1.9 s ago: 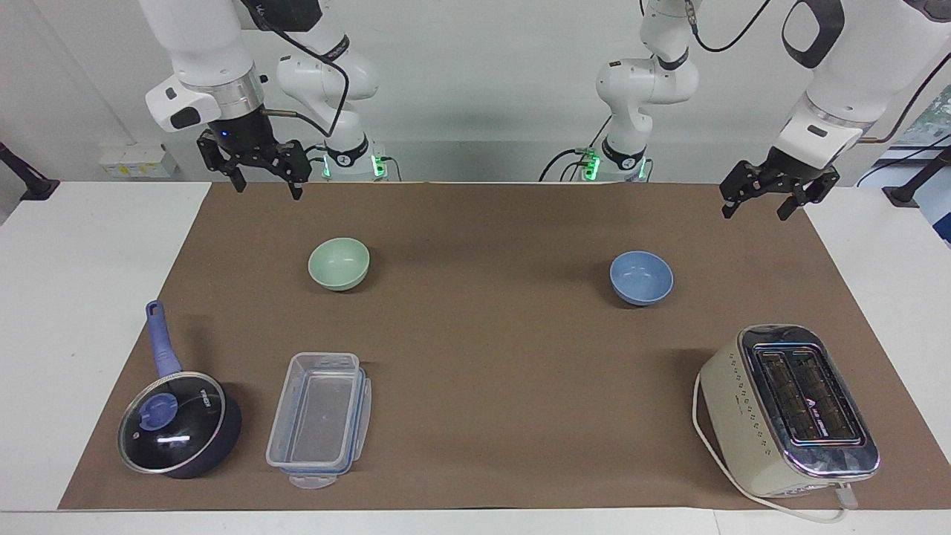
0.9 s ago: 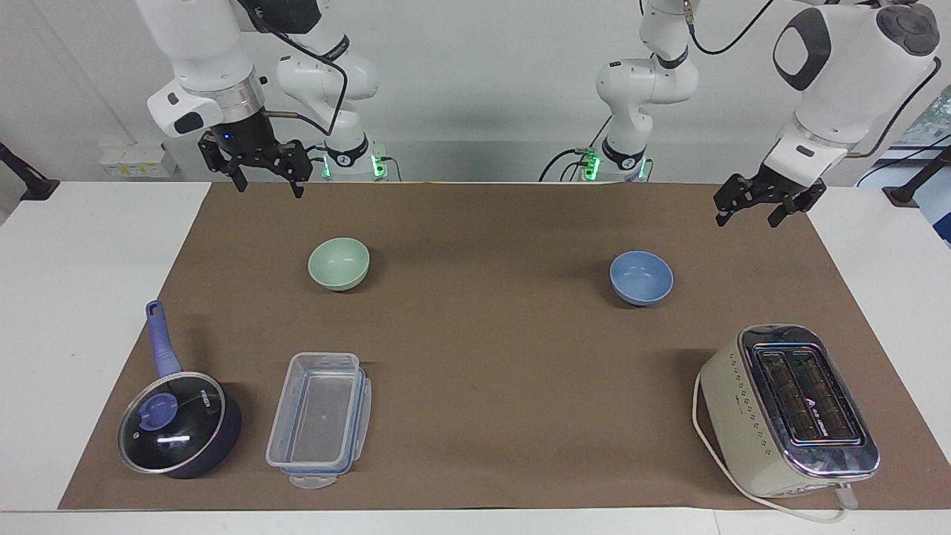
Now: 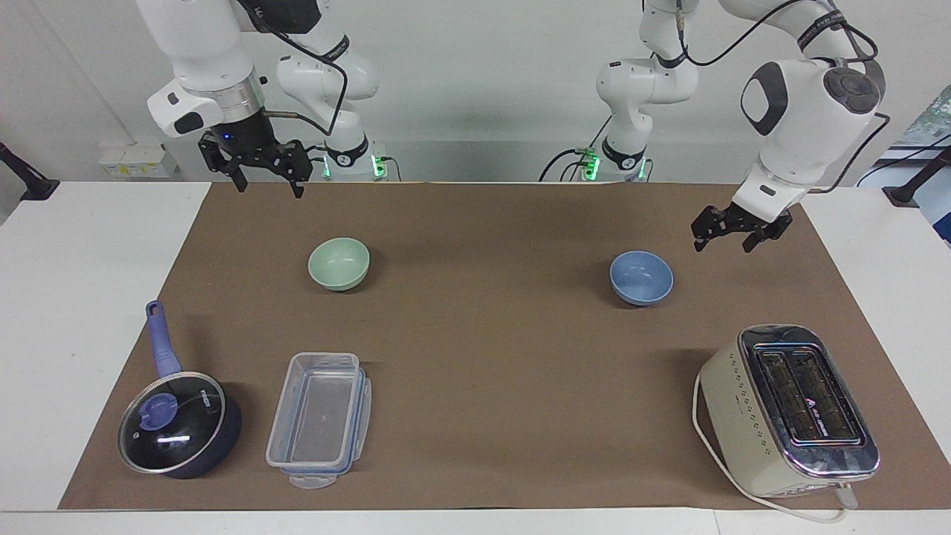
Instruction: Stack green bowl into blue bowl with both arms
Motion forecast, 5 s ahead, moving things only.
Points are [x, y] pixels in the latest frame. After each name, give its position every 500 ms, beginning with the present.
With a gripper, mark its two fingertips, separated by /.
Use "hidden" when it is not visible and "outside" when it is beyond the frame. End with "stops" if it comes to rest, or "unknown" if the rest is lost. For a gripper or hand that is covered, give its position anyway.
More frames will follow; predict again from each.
blue bowl: [642, 278] [642, 278] [642, 278] [640, 278] [637, 280] [639, 278] [635, 262] [577, 255] [519, 252] [505, 260] [508, 261]
robot's left gripper: [699, 251]/[744, 250] [671, 267]/[713, 267] [646, 281]/[685, 279] [644, 289]/[671, 286] [658, 287]/[662, 287] [679, 272]/[681, 272] [669, 267]/[672, 267] [602, 262]/[605, 262] [544, 261]/[546, 261] [524, 266]/[534, 267] [546, 277]/[584, 278]
robot's right gripper: [245, 187]/[297, 193] [245, 187]/[297, 193] [245, 187]/[297, 193] [245, 187]/[297, 193] [245, 187]/[297, 193] [244, 187]/[297, 193] [244, 187]/[297, 193] [243, 188]/[295, 194] [244, 189]/[296, 195] [242, 196]/[294, 201] [247, 219]/[295, 223]

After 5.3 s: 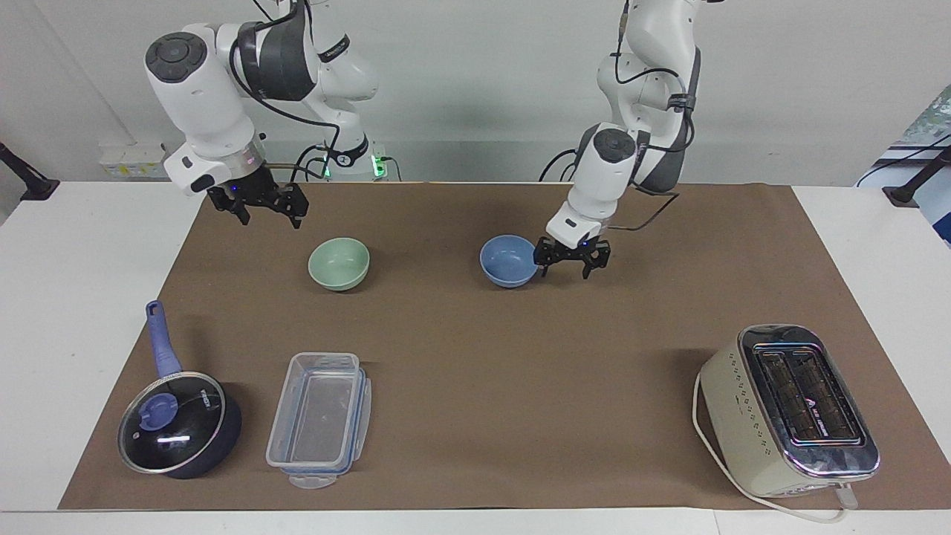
green bowl: [339, 265] [339, 265] [339, 265] [339, 265] [339, 265] [355, 258] [396, 248] [477, 240] [507, 245] stops
robot's left gripper: [590, 284]/[631, 284] [673, 279]/[717, 280] [721, 255]/[769, 254] [746, 229]/[797, 227] stops
robot's right gripper: [259, 231]/[304, 235] [276, 254]/[318, 256] [287, 262]/[326, 263] [296, 267]/[327, 266] [313, 269]/[317, 269] [333, 259]/[334, 259] [392, 248]/[394, 248] [463, 247]/[465, 247] [478, 251]/[480, 250] stops

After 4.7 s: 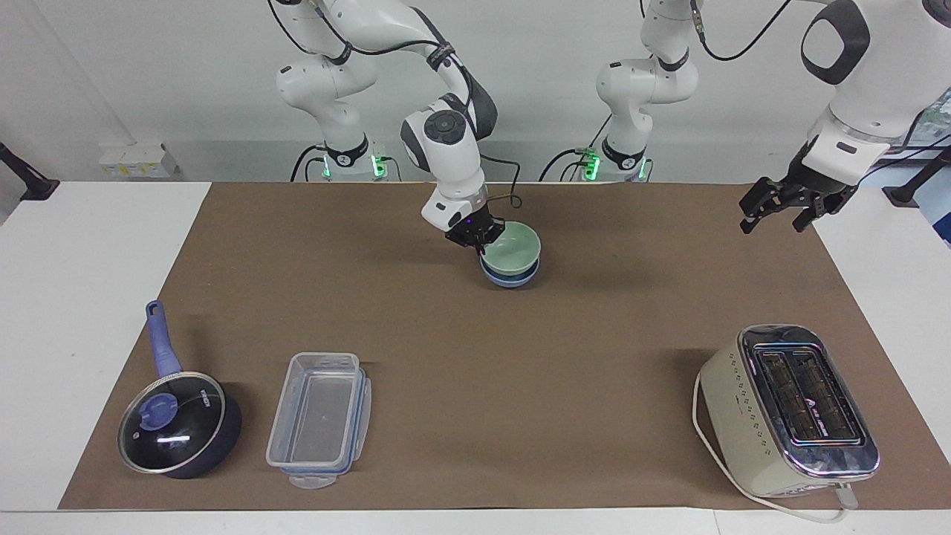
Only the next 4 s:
robot's right gripper: [480, 253]/[481, 252] [477, 253]/[484, 252] [468, 252]/[492, 249] [395, 241]/[437, 241] [285, 218]/[332, 224] [247, 187]/[299, 194] [241, 195]/[294, 202] stops

